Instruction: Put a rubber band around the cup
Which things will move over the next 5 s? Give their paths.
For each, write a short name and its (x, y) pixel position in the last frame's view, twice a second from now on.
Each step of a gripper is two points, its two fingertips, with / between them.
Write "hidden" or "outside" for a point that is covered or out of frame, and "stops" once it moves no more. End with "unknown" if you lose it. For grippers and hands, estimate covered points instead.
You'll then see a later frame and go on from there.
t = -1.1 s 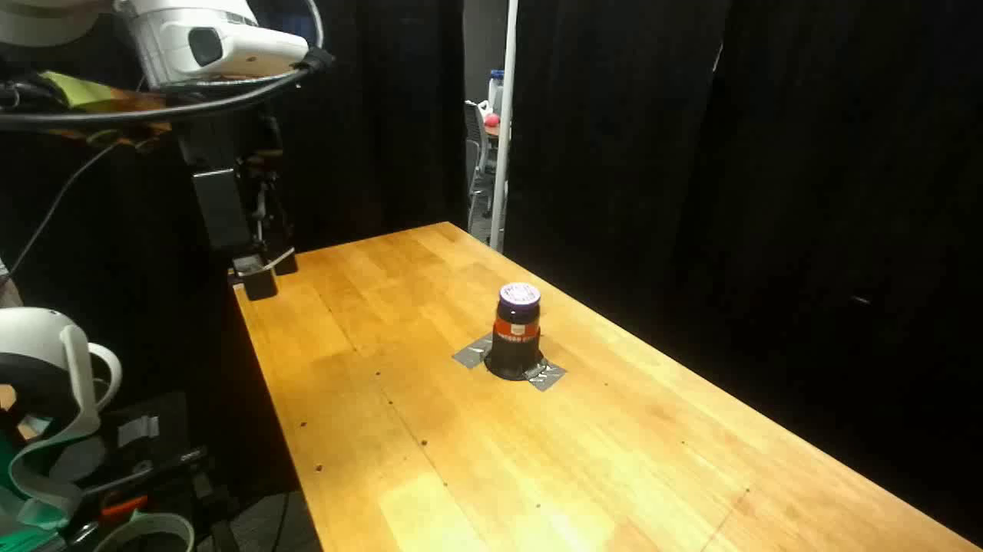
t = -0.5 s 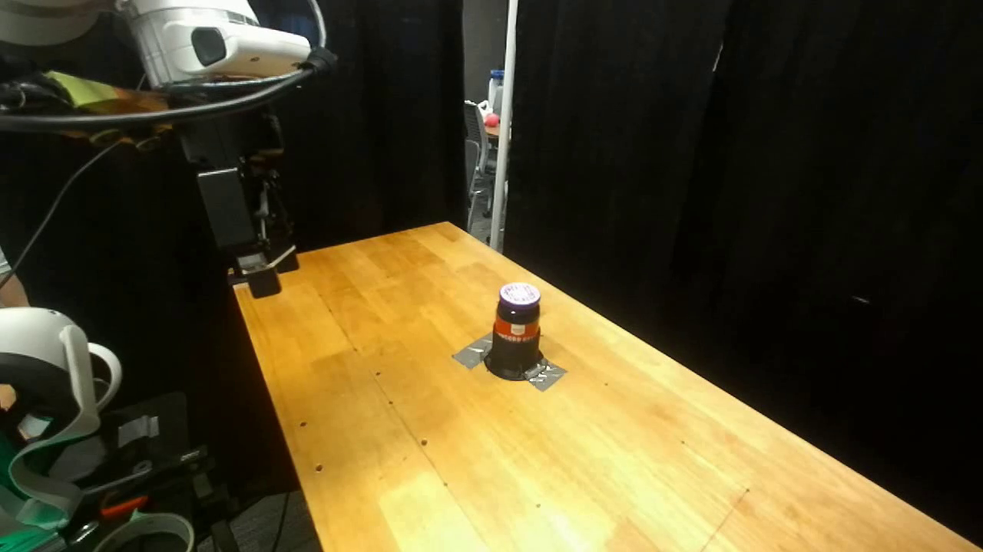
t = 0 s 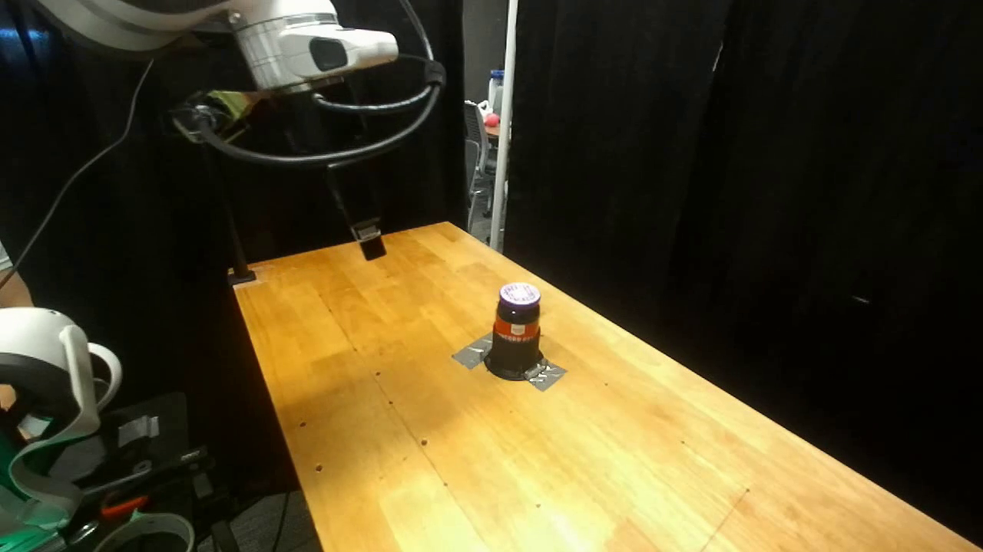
rubber band: (367, 233) (435, 232) (469, 247) (501, 263) (533, 279) (537, 292) (536, 301) (527, 311) (521, 317) (514, 322) (511, 326)
gripper: (378, 255)/(364, 232) (448, 250)/(424, 225) (489, 269)/(461, 244) (523, 282)/(495, 260) (549, 298)/(521, 276) (552, 311)/(525, 289) (552, 321)/(525, 297) (540, 330)/(517, 302) (526, 336)/(506, 303) (512, 338)/(495, 303) (492, 358)/(477, 319)

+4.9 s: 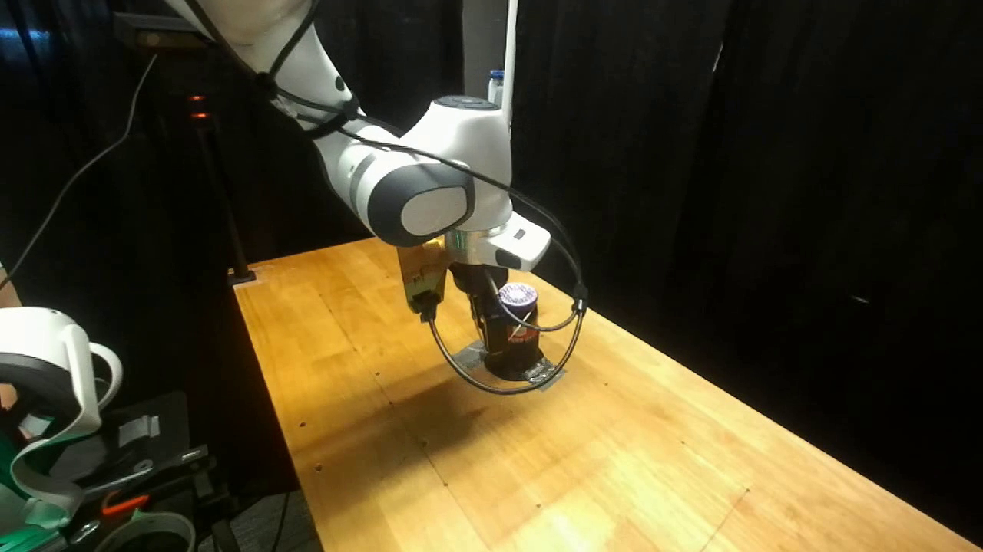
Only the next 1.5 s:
rubber band: (511, 327) (509, 325) (503, 317) (497, 306)
gripper: (493, 357)/(478, 318) (485, 352)/(473, 324) (476, 330)/(474, 326) (459, 304)/(457, 301)

